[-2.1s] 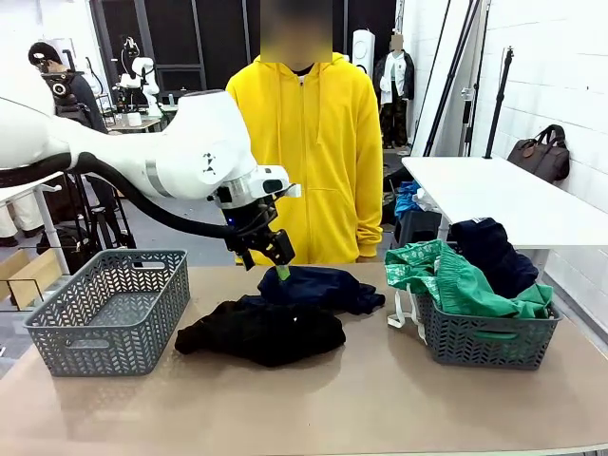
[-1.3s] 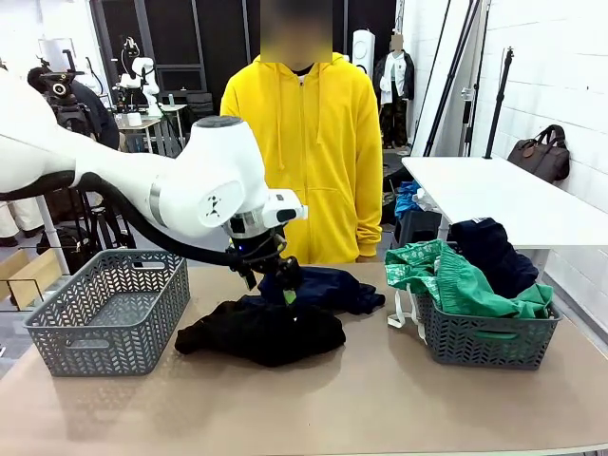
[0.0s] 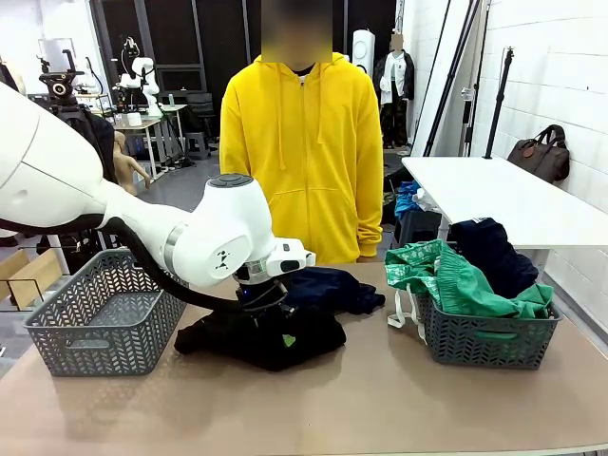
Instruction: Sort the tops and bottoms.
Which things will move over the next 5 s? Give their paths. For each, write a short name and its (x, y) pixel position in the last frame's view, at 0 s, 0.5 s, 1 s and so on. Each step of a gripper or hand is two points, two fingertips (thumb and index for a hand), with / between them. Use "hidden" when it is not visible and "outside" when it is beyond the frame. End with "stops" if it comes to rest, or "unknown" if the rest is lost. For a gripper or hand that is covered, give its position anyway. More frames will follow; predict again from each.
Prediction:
black garment with logo: (265, 335) (265, 335) (264, 331) (283, 278) (302, 226) (316, 180) (319, 153) (312, 157) stops
hand on the left: (254, 274)/(248, 284) (254, 274)/(248, 284) (254, 274)/(248, 284) (254, 274)/(248, 284) (254, 274)/(248, 284) (254, 274)/(248, 284) (254, 274)/(248, 284) (252, 273)/(246, 284) (245, 272)/(239, 283) (238, 271)/(232, 282) (237, 271)/(231, 282)
hand on the right: (358, 268)/(363, 278) (358, 268)/(363, 278) (358, 268)/(363, 278) (358, 268)/(363, 278) (357, 268)/(362, 278) (358, 268)/(362, 278) (364, 267)/(370, 276) (392, 254)/(405, 260) (424, 216)/(440, 221) (449, 185)/(468, 189) (447, 183)/(466, 187)
robot's left gripper: (290, 343)/(264, 328) (287, 342)/(275, 336) (282, 331)/(279, 330) (281, 299)/(279, 298) (293, 170)/(290, 169) (322, 81)/(318, 80) (313, 48)/(309, 48) (316, 56)/(313, 56) stops

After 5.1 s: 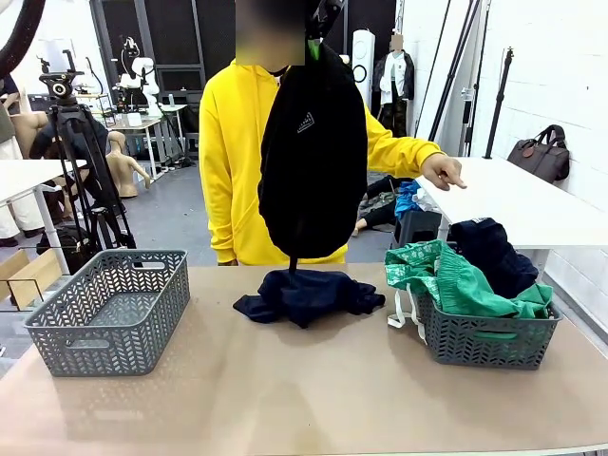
black garment with logo: (313, 156) (333, 162) (444, 156) (460, 172) (460, 195) (460, 218) (474, 255) (472, 271) (472, 275) stops
hand on the left: (237, 271)/(231, 282) (251, 270)/(245, 281) (256, 269)/(250, 280) stops
hand on the right: (447, 182)/(465, 187) (453, 186)/(473, 192) (454, 187)/(474, 193) (456, 188)/(475, 194) (457, 189)/(476, 194) (459, 189)/(477, 195) (460, 190)/(478, 197) stops
robot's left gripper: (316, 56)/(313, 56) (344, 62)/(341, 62) (438, 66)/(435, 66) (472, 79)/(469, 80) (474, 157)/(471, 157) (478, 137)/(475, 137) (503, 199)/(500, 199) (479, 260)/(476, 260) (483, 269)/(474, 267) (495, 264)/(466, 257) (473, 226)/(435, 214)

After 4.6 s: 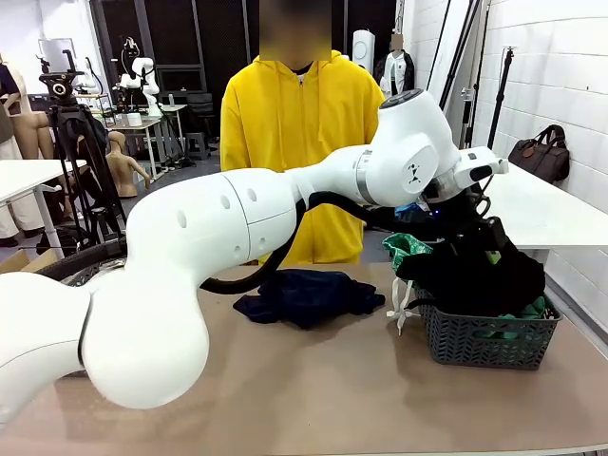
hand on the right: (462, 192)/(478, 199) (461, 193)/(477, 201) (431, 211)/(444, 222) (417, 227)/(430, 237) (408, 243)/(419, 252) (390, 251)/(399, 260) (372, 258)/(378, 268) (357, 264)/(362, 275) stops
robot's left gripper: (497, 261)/(465, 252) (456, 208)/(418, 196) (357, 149)/(317, 140) (338, 163)/(296, 158) (340, 166)/(298, 159) (255, 144)/(215, 131) (142, 186)/(93, 180) (156, 214)/(111, 218) stops
robot's right gripper: outside outside outside outside outside outside outside outside outside (464, 147)/(435, 156) (416, 199)/(393, 210)

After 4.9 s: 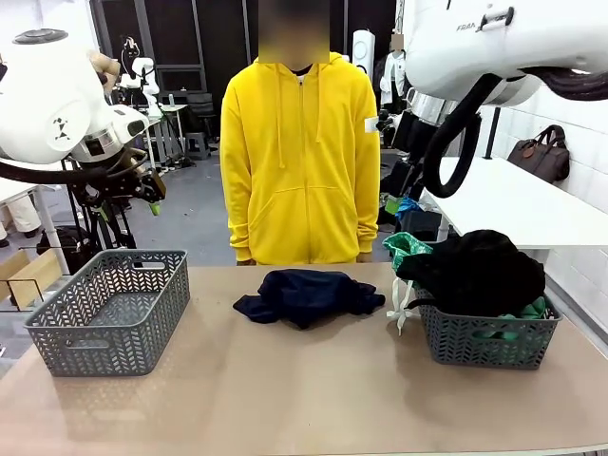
navy blue garment: (310, 295) (310, 295) (310, 295) (310, 295) (310, 295) (310, 295) (310, 295) (310, 297) (310, 297) (310, 296) (322, 283)
robot's right gripper: (416, 199)/(394, 210) (426, 183)/(403, 193) (402, 198)/(381, 209) (353, 226)/(337, 238) (329, 252)/(317, 265) (326, 273)/(316, 286) (329, 281)/(319, 292) (322, 289)/(314, 298) (320, 293)/(317, 297) (319, 291)/(318, 291) (331, 250)/(330, 251)

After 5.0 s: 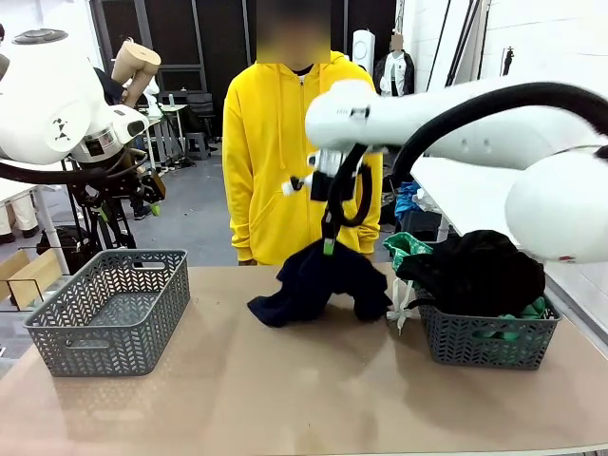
navy blue garment: (322, 283) (331, 228) (338, 182) (340, 173) (339, 170) (339, 170) (340, 169) (342, 168) (395, 137) (466, 119) (494, 139)
hand on the left: (257, 271)/(251, 281) (256, 271)/(250, 281) (255, 271)/(250, 281) (254, 271)/(248, 281) (252, 270)/(246, 281) (242, 269)/(237, 280) (244, 269)/(238, 280) (251, 268)/(245, 279) stops
hand on the right: (359, 265)/(364, 276) (359, 265)/(363, 276) (366, 261)/(372, 271) (407, 242)/(418, 248) (455, 197)/(472, 202) (456, 182)/(475, 187) (456, 184)/(475, 191) (461, 187)/(480, 193) stops
robot's right gripper: (331, 250)/(330, 251) (341, 174)/(341, 174) (341, 117)/(341, 118) (342, 111)/(342, 112) (343, 111)/(342, 112) (343, 111)/(342, 112) (343, 111)/(342, 112) (344, 111)/(343, 112) (410, 66)/(409, 67) (482, 45)/(480, 45) (511, 72)/(509, 72)

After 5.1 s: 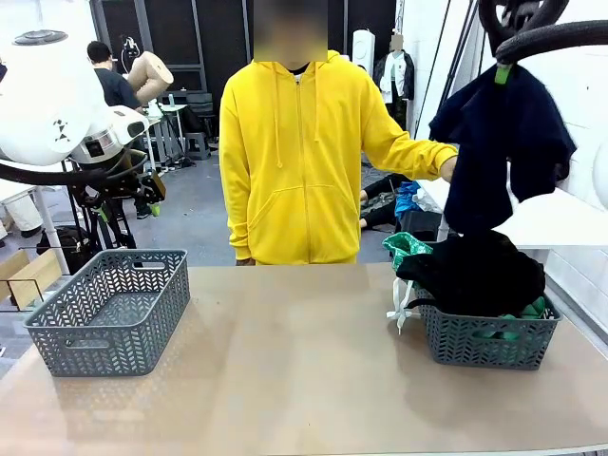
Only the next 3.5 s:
navy blue garment: (500, 143) (491, 181) (487, 233) (492, 248) stops
robot's right gripper: (506, 81)/(505, 82) (498, 126)/(496, 126) (487, 206)/(486, 207) (494, 262)/(493, 262) (489, 250)/(483, 252) (497, 226)/(477, 233) (505, 181)/(479, 193) (504, 168)/(478, 182)

